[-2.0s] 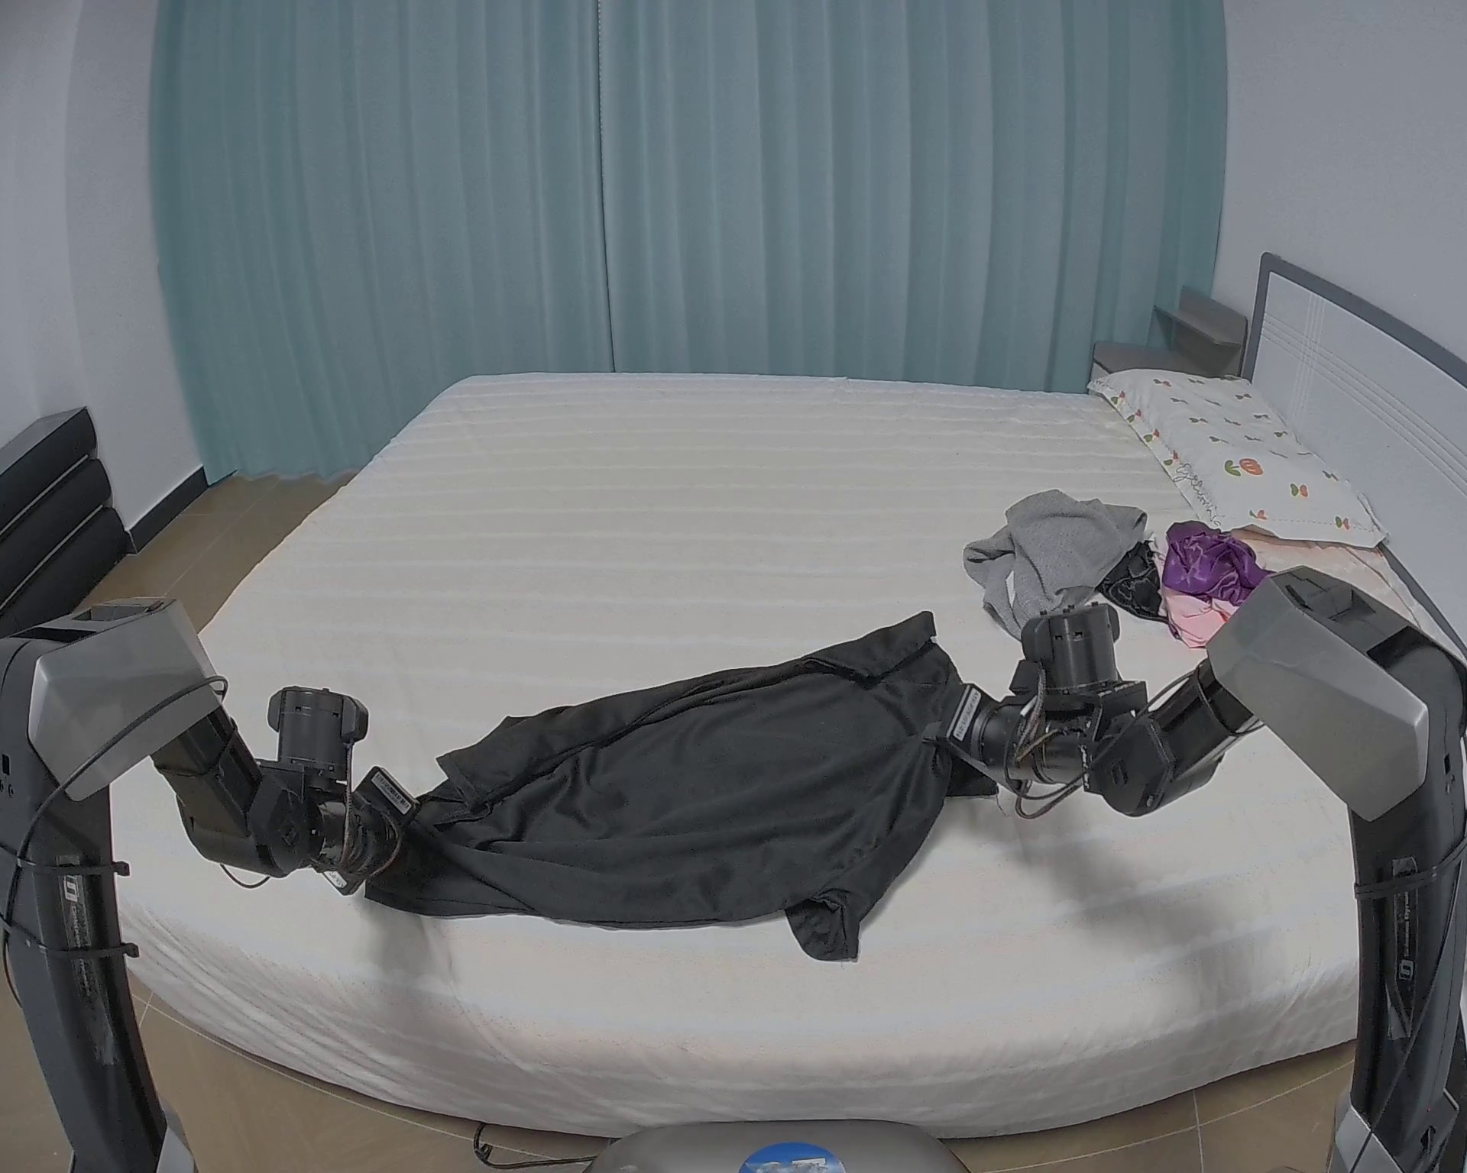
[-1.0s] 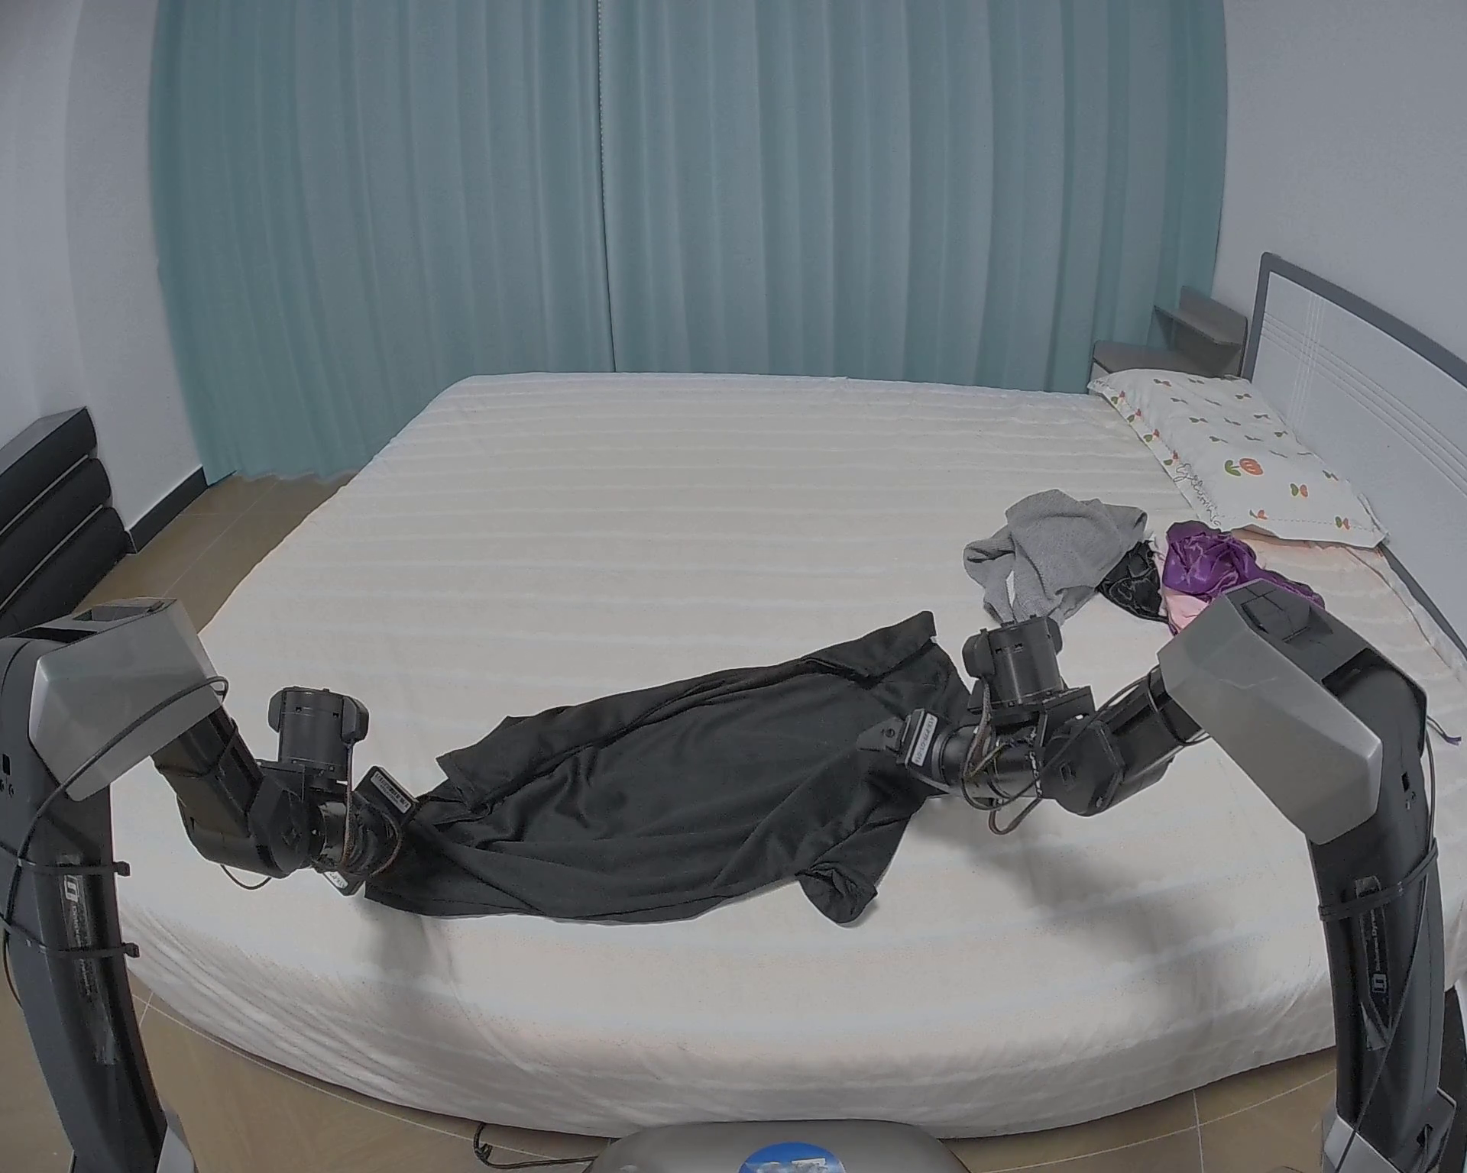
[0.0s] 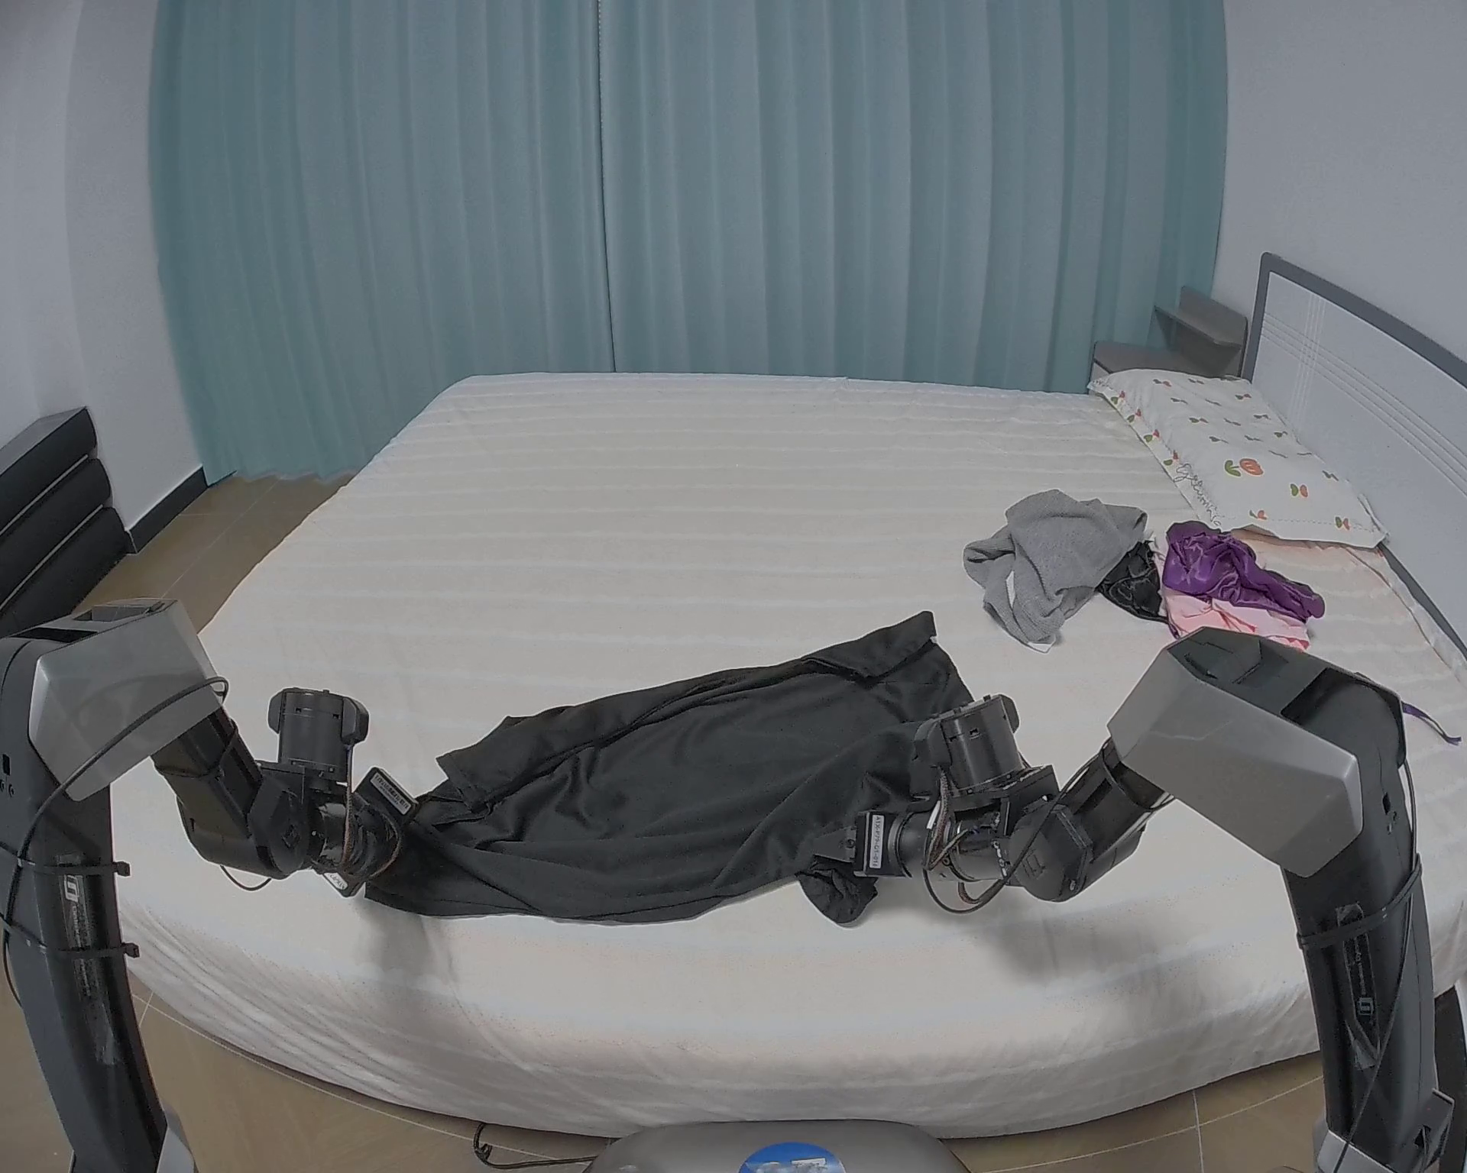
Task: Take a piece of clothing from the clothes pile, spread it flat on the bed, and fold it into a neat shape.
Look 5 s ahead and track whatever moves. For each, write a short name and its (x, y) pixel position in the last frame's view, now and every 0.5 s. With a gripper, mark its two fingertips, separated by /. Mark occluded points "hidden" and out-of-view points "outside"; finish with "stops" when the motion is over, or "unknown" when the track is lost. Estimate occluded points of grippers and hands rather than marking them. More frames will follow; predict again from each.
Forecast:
black T-shirt: (699, 788) (706, 786) (740, 806) (761, 848) (761, 848) (764, 847) (767, 846) (766, 848) (766, 848) (766, 856) (765, 871)
robot's left gripper: (395, 836)/(398, 832) (394, 843)/(398, 839) (391, 867)/(395, 863) (396, 885)/(400, 881) (396, 885)/(400, 881) (395, 880)/(398, 876) (394, 880)/(397, 876) (365, 905)/(429, 836) (340, 896)/(410, 830) (330, 869)/(398, 798) (333, 874)/(398, 801)
robot's right gripper: (824, 843)/(896, 849) (896, 840)/(901, 841) (989, 904)/(994, 904) (1021, 983)/(1052, 979) (970, 938)/(1058, 937) (1004, 905)/(1027, 910) (1067, 902)/(1071, 903) (1020, 895)/(1093, 925) (1024, 843)/(1089, 892) stops

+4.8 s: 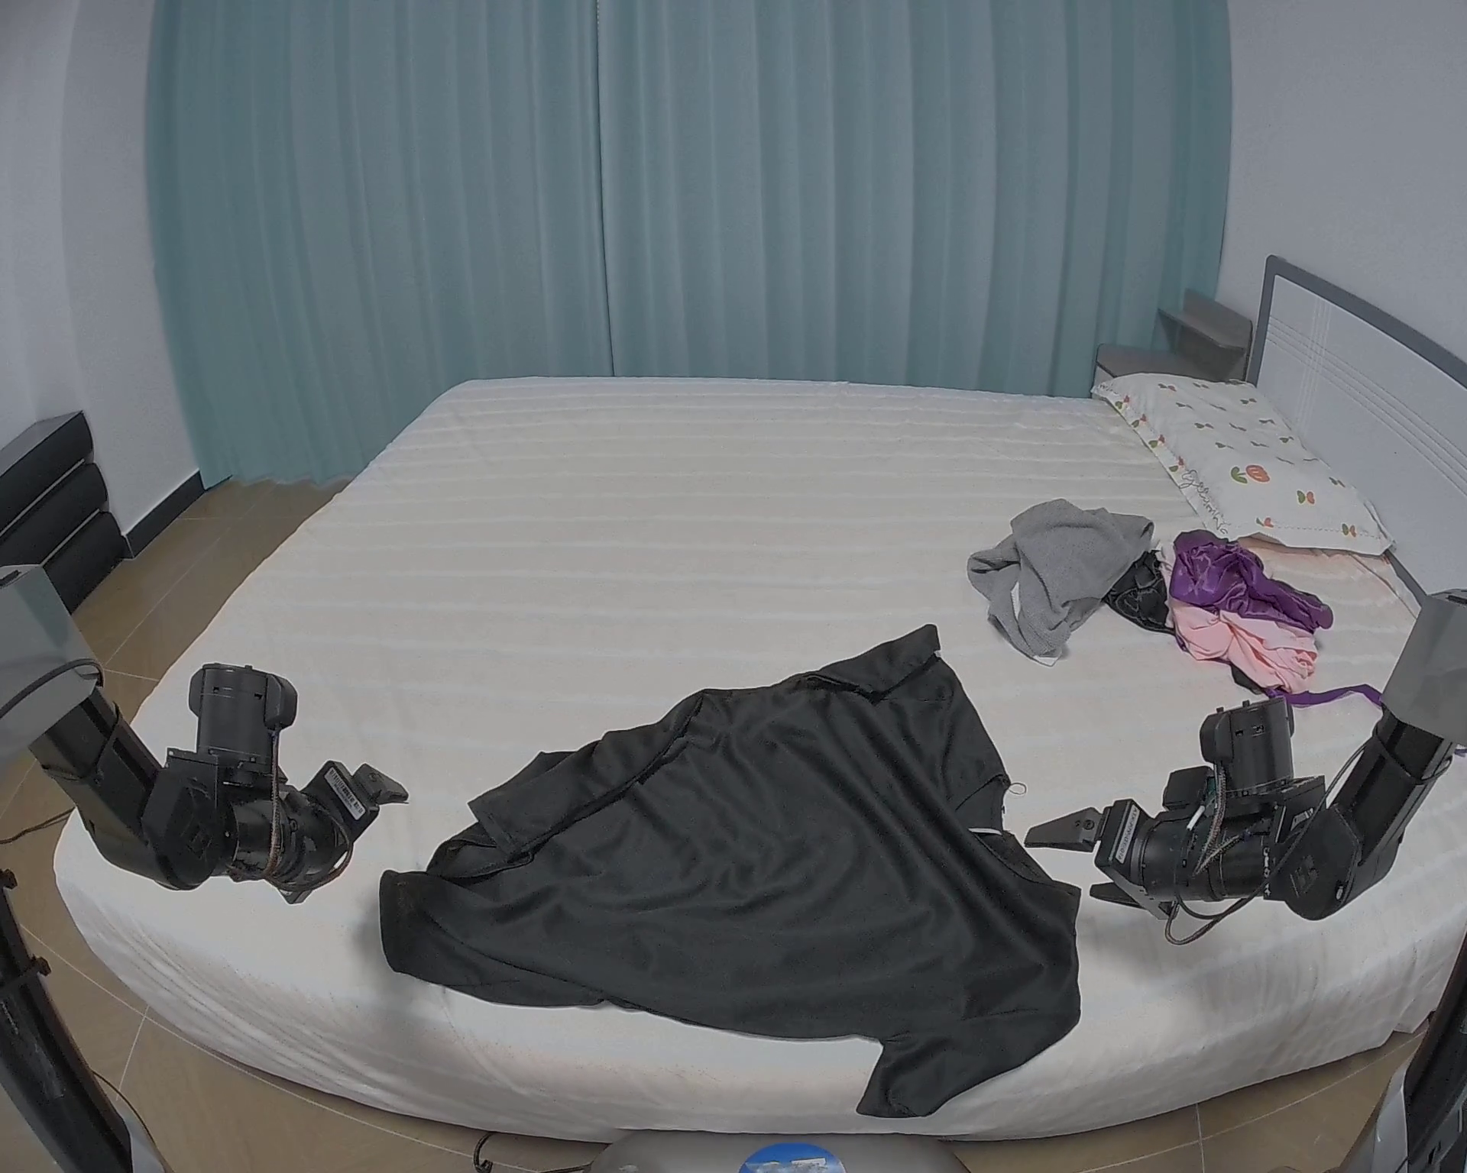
black T-shirt: (766, 868) (763, 875) (763, 875) (763, 875) (763, 875) (759, 871) (743, 859) (727, 848) stops
robot's left gripper: (335, 871)/(401, 798) (327, 865)/(390, 790) (359, 830)/(425, 755) (461, 858)/(542, 804) (519, 835)/(529, 829) (480, 749)/(484, 746) (434, 689)/(438, 685) (412, 642)/(416, 638) (391, 618)/(395, 615) (394, 627)/(397, 624) (398, 635)/(402, 632)
robot's right gripper: (1029, 840)/(1093, 890) (1029, 828)/(1089, 885) (1031, 813)/(1089, 872) (1028, 818)/(1087, 877) (1028, 820)/(1087, 878) (1028, 821)/(1086, 879) (1009, 776)/(1068, 835) (964, 706)/(1023, 761) (934, 682)/(993, 734) (933, 697)/(981, 738) (983, 669)/(986, 672)

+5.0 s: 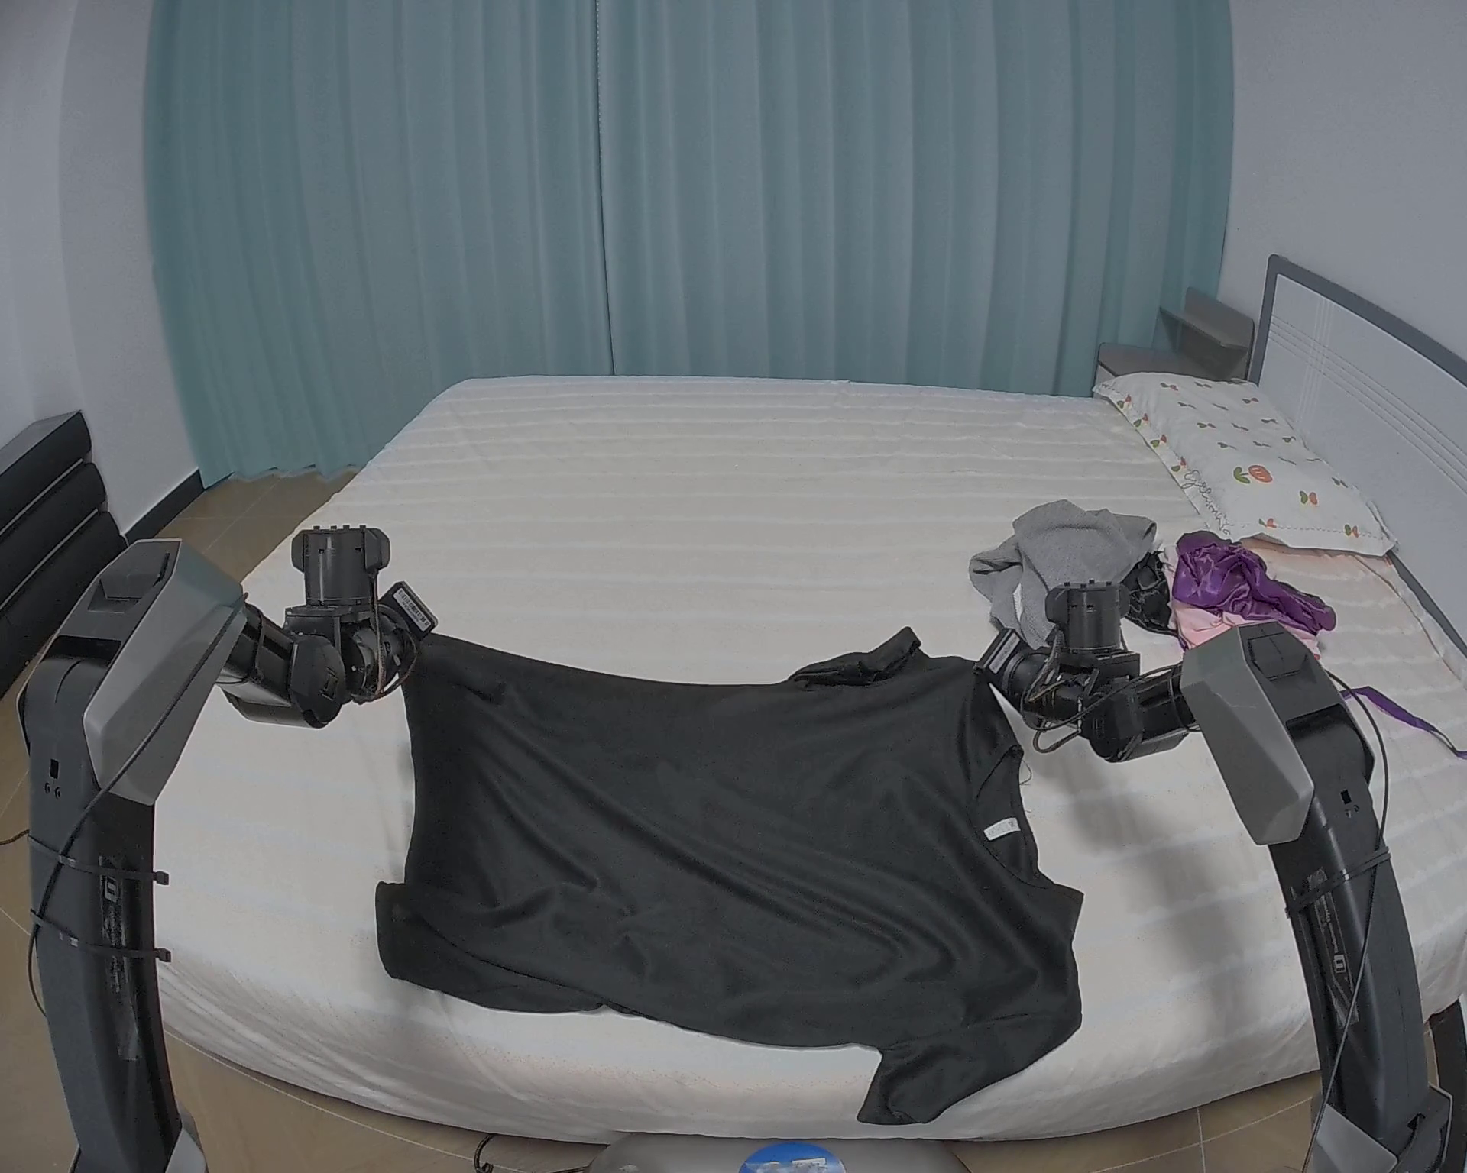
black T-shirt: (724, 843) (740, 802) (743, 843) (743, 845) (743, 845) (743, 845) (743, 831) (743, 817) (737, 808) (722, 807) (713, 806)
robot's left gripper: (398, 635)/(402, 632) (397, 620)/(400, 616) (426, 658)/(430, 654) (400, 706)/(461, 648) (379, 758)/(444, 692) (381, 893)/(446, 819) (409, 960)/(473, 884) (406, 968)/(468, 891) (407, 966)/(466, 886) (404, 960)/(464, 879) (375, 947)/(437, 872)
robot's right gripper: (983, 669)/(986, 672) (1036, 573)/(1039, 576) (1005, 624)/(1026, 645) (997, 650)/(1049, 702) (1026, 718)/(1077, 779) (1058, 801)/(1104, 872) (1047, 849)/(1090, 924) (1044, 858)/(1088, 933) (1042, 862)/(1087, 937) (1039, 863)/(1085, 936) (1027, 859)/(1072, 929)

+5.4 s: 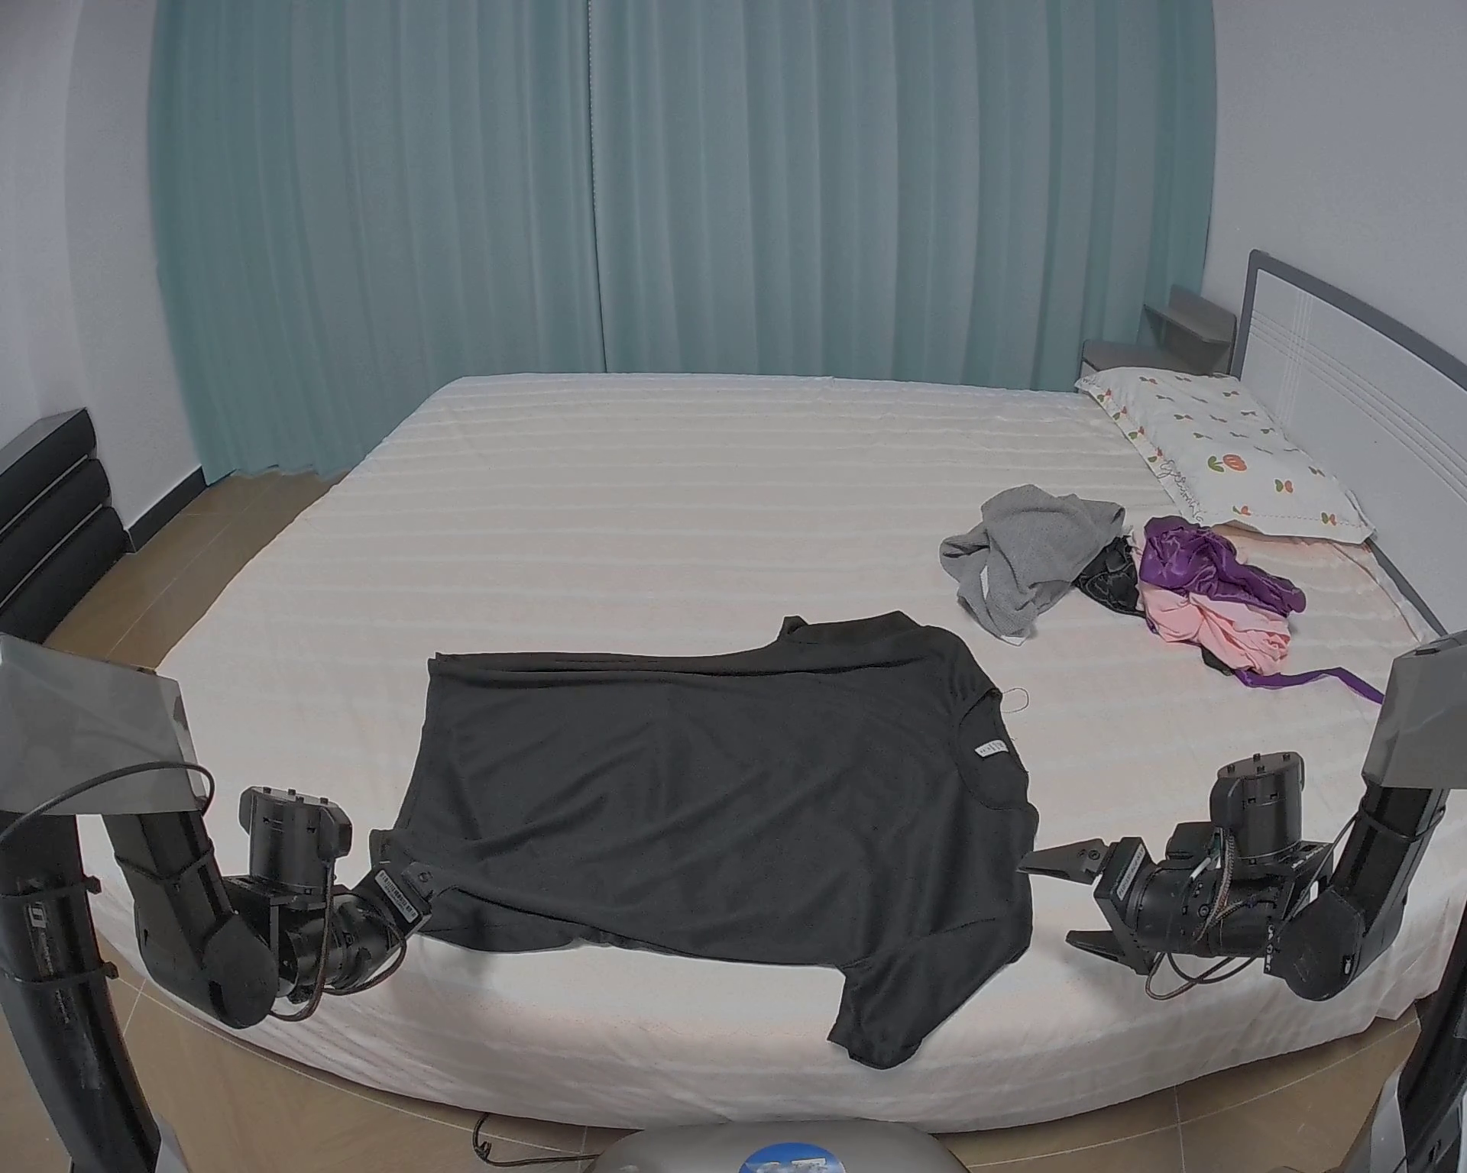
robot's left gripper: (383, 947)/(449, 883) (372, 949)/(437, 889) (382, 929)/(423, 893) (385, 902)/(388, 899) (374, 886)/(377, 882) (365, 870)/(369, 867) (362, 865)/(366, 862) (350, 859)/(353, 856) stops
robot's right gripper: (1025, 866)/(1071, 935) (1021, 867)/(1068, 936) (1018, 867)/(1065, 936) (1001, 869)/(1050, 935) (967, 878)/(1030, 932) (969, 873)/(1038, 914) (1009, 838)/(1013, 841) (977, 779)/(984, 784) (932, 802)/(1004, 843) (921, 829)/(995, 860) (952, 824)/(956, 826)

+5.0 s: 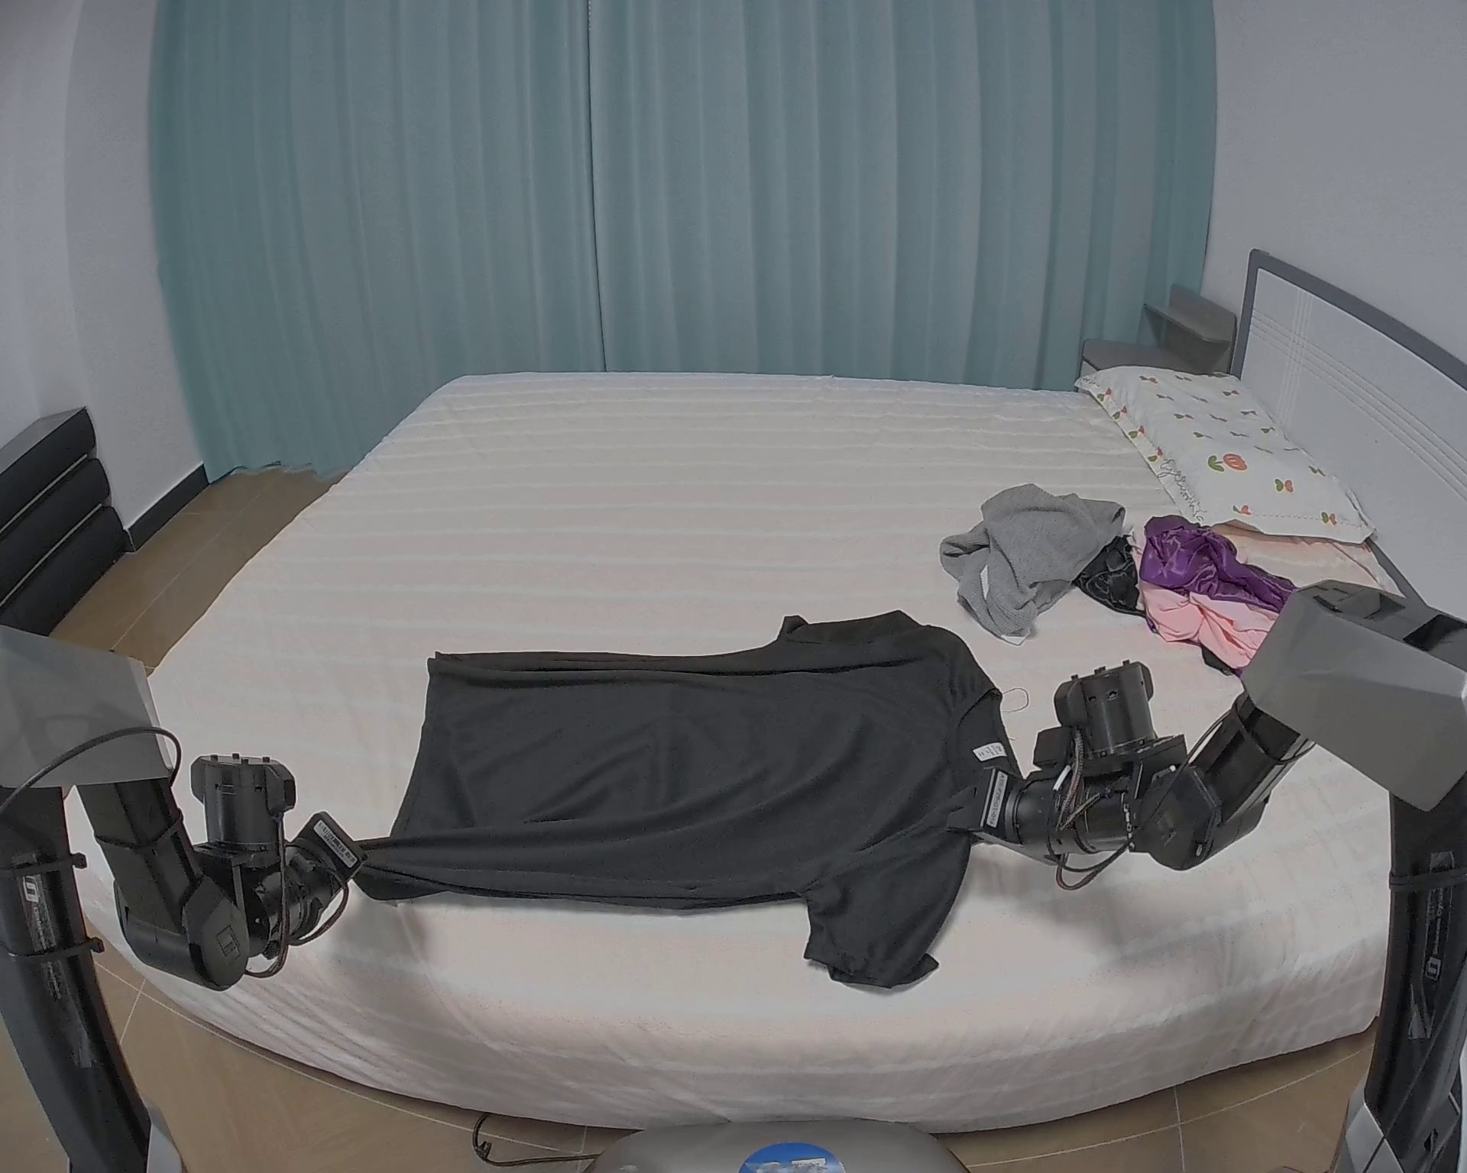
robot's left gripper: (339, 863)/(342, 859) (333, 850)/(336, 846) (336, 867)/(340, 863) (334, 867)/(337, 864) (333, 866)/(336, 862) (331, 862)/(334, 858) (335, 862)/(338, 858) (339, 892)/(343, 889) (346, 905)/(350, 903) stops
robot's right gripper: (952, 824)/(956, 826) (916, 782)/(924, 786) (886, 790)/(965, 825) (896, 878)/(978, 902) (888, 874)/(948, 893) (928, 893)/(932, 894) (1015, 937)/(1019, 938) (1068, 1022)/(1072, 1023) (998, 962)/(1069, 974) (939, 917)/(1019, 928) (980, 936)/(989, 937)

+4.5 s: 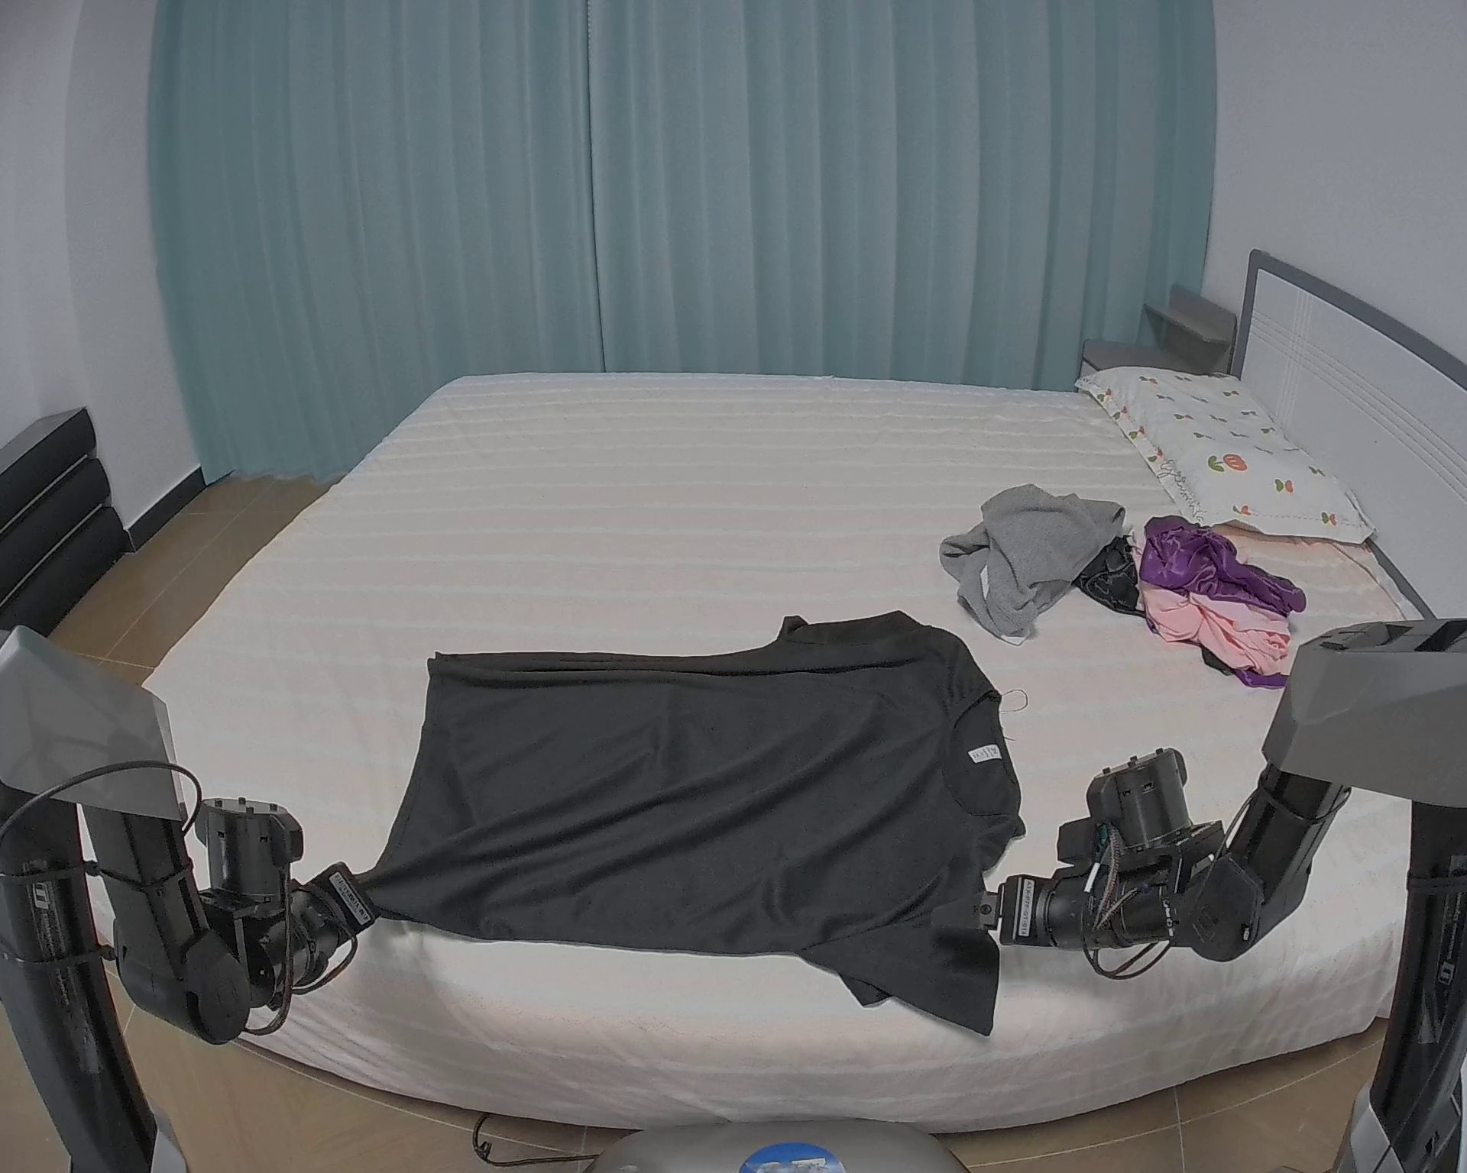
robot's left gripper: (346, 902)/(350, 899) (346, 905)/(350, 903) (345, 906)/(349, 903) (347, 910)/(351, 907) (348, 910)/(352, 908) (348, 910)/(353, 907) (359, 913)/(363, 910) (358, 912)/(363, 909) (319, 935)/(389, 894) (334, 917)/(410, 871) (340, 911)/(407, 857)
robot's right gripper: (939, 917)/(1019, 928) (980, 936)/(989, 937) (1035, 986)/(1039, 986) (1006, 979)/(1059, 986) (972, 916)/(1049, 936) (1023, 890)/(1028, 891) (1026, 835)/(1030, 837) (1001, 826)/(1040, 842) (1007, 815)/(1071, 861) (1015, 827)/(1077, 877) (1015, 845)/(1077, 895)

